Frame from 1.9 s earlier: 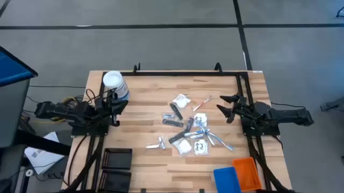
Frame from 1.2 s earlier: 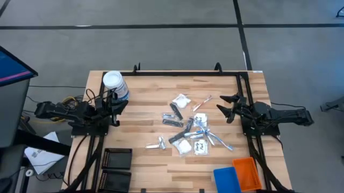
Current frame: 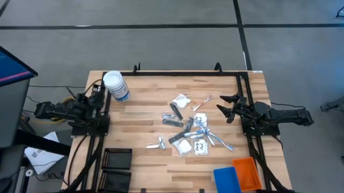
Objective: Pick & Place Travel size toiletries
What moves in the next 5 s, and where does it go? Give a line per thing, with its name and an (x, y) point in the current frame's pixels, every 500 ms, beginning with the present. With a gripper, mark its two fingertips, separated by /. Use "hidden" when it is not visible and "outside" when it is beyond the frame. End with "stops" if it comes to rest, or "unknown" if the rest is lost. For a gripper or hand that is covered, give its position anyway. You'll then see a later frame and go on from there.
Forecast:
robot's left gripper: (103, 91)/(102, 92) (110, 96)/(110, 96) (121, 97)/(121, 97) (120, 94)/(120, 95) (105, 99)/(104, 99) (103, 102)/(102, 102) (104, 102)/(104, 103) (106, 102)/(106, 103) (106, 102)/(106, 103) (109, 103)/(109, 104) (109, 102)/(109, 103)
robot's right gripper: (216, 105)/(219, 97) (216, 105)/(219, 97) (216, 105)/(219, 97) (216, 105)/(219, 97) (216, 105)/(220, 96) (237, 91)/(237, 83) (248, 87)/(245, 80) (235, 91)/(233, 85) (216, 111)/(217, 104) (220, 138)/(224, 133) (222, 144)/(224, 140)

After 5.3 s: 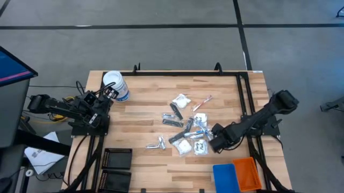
wrapped blue and white toothbrush: (220, 140) (220, 140) (220, 140) hidden hidden (240, 160) hidden hidden hidden hidden (245, 170)
robot's left gripper: (109, 102)/(108, 103) (109, 102)/(108, 103) (108, 102)/(108, 103) (108, 102)/(107, 103) (106, 102)/(106, 102) (106, 102)/(106, 102) (107, 101)/(106, 102) (106, 101)/(106, 102) (105, 101)/(105, 102) (106, 101)/(106, 102) (114, 109)/(113, 109)
robot's right gripper: (221, 141)/(226, 135) (217, 142)/(222, 135) (220, 140)/(224, 137) (226, 130)/(226, 130) (241, 149)/(242, 148) (242, 158)/(242, 158) (246, 169)/(246, 169) (247, 168)/(248, 168) (245, 170)/(249, 169) (241, 166)/(249, 163) (217, 146)/(223, 143)

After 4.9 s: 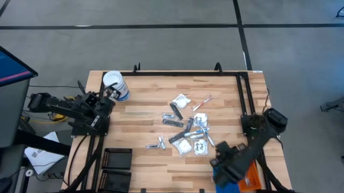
wrapped blue and white toothbrush: (205, 132) (205, 132) (205, 132) (205, 132) (205, 132) (205, 132) (205, 127) (200, 123) (193, 129) (181, 138) (175, 140)
robot's left gripper: (111, 106)/(111, 107) (116, 115)/(116, 115) (117, 115)/(117, 116) (117, 117)/(117, 118) (119, 117)/(119, 118) (119, 117)/(119, 118) (120, 117)/(119, 118) (135, 121)/(134, 121) (158, 128)/(158, 128) (163, 132)/(163, 133) (162, 137)/(161, 138)
robot's right gripper: (222, 152)/(228, 149) (213, 139)/(218, 135) (206, 138)/(211, 134) (205, 141)/(212, 135) (207, 141)/(213, 136) (209, 138)/(210, 138) (207, 132)/(208, 131) (199, 129)/(199, 128) (195, 129)/(195, 129) (181, 133)/(181, 133) (177, 133)/(177, 133)

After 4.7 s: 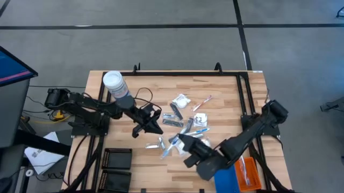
wrapped blue and white toothbrush: (175, 141) (175, 139) (172, 132) (169, 125) (167, 122) (167, 121) (166, 121) (166, 122) stops
robot's left gripper: (162, 134)/(162, 134) (165, 134)/(161, 138) (167, 129)/(161, 137) (169, 121)/(164, 128) (169, 120)/(165, 126) (170, 121)/(167, 126) (168, 123)/(168, 123) (167, 126)/(167, 127) (167, 125)/(167, 126) (166, 127)/(166, 128) (163, 135)/(163, 136)
robot's right gripper: (178, 135)/(177, 135) (177, 131)/(177, 131) (175, 122)/(174, 122) (173, 117)/(172, 117) (172, 114)/(172, 114) (171, 113)/(171, 113) (170, 113)/(170, 111) (169, 120)/(175, 111) (179, 134)/(188, 124) (184, 129)/(191, 119) (175, 147)/(177, 133)

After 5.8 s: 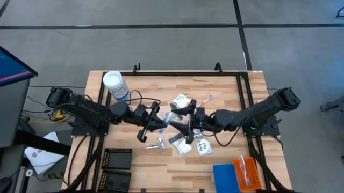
wrapped blue and white toothbrush: (166, 122) (168, 118) (169, 115) (173, 114) (193, 121) (224, 143) hidden hidden hidden hidden hidden
robot's left gripper: (168, 125)/(167, 125) (169, 118)/(169, 118) (170, 117)/(170, 117) (170, 116)/(170, 120) (162, 112)/(158, 126) stops
robot's right gripper: (170, 123)/(171, 112) (168, 120)/(170, 110) (168, 115)/(170, 107) (169, 110)/(169, 110) (192, 113)/(192, 113) (223, 142)/(223, 142) (244, 160)/(244, 160) (249, 163)/(249, 163) (249, 165)/(250, 165) (247, 167)/(254, 164) (224, 155)/(231, 149)

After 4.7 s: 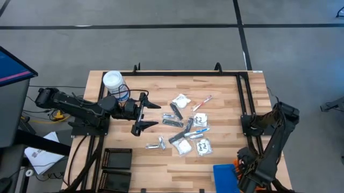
robot's left gripper: (161, 108)/(158, 123) (162, 112)/(159, 126) (162, 121)/(159, 132) (161, 125)/(158, 134) (165, 134)/(161, 142) (182, 144)/(180, 149) (184, 143)/(182, 147) (170, 141)/(169, 145) (159, 137)/(157, 141) stops
robot's right gripper: (247, 166)/(256, 161) (215, 148)/(222, 140) (206, 137)/(211, 128) (212, 134)/(216, 126) (207, 146)/(209, 137) (206, 140)/(209, 132) (206, 140)/(209, 136) (199, 145)/(201, 142) (201, 146)/(204, 141) (194, 148)/(197, 142) (195, 152)/(199, 146)

